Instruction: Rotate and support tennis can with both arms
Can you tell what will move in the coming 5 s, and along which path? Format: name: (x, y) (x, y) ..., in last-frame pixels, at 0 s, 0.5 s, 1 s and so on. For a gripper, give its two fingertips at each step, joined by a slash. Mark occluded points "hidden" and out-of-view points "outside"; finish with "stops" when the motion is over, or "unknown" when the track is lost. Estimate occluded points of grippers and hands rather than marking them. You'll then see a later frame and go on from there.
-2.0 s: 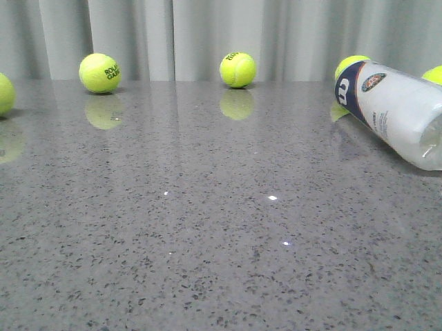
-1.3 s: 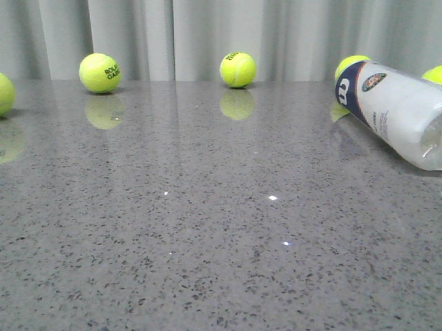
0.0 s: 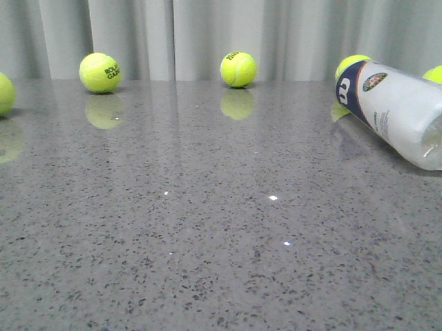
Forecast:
white and blue tennis can: (396, 112) (396, 112) (396, 110) (337, 87) (267, 96) (266, 108) (267, 116) (264, 111) (266, 114) stops
robot's right gripper: outside outside (427, 112)/outside (360, 94)/(393, 100) (316, 117)/(308, 95) (318, 138)/(305, 113) (322, 142)/(305, 113) (341, 83)/(323, 56) (356, 24)/(356, 24) outside outside

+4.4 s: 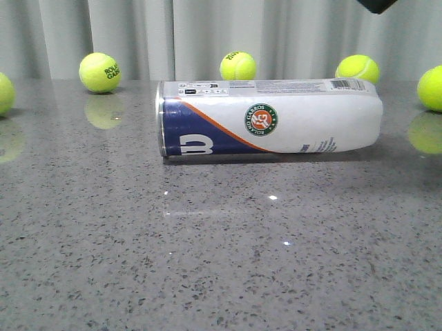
white and blue tennis can: (268, 117) (267, 116) (266, 116) (267, 117) (264, 112) (265, 114) (266, 114) (264, 110) (266, 114) (270, 103) (250, 60)
robot's left gripper: outside outside outside outside outside (19, 22)/outside (99, 67)/(120, 5) (142, 93)/(160, 39) (202, 108)/(218, 61) (221, 73)/(222, 69) (213, 14)/(214, 10)
robot's right gripper: (422, 2)/(422, 2) outside outside outside outside stops

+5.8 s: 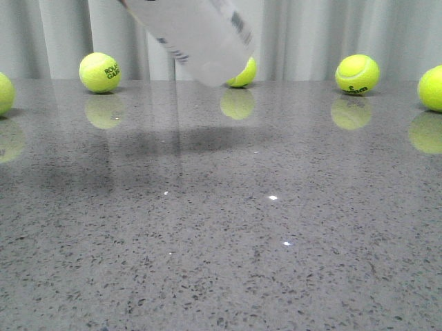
white and blue tennis can: (166, 3) (165, 23) (168, 41) (179, 48) (191, 53) (203, 58) stops

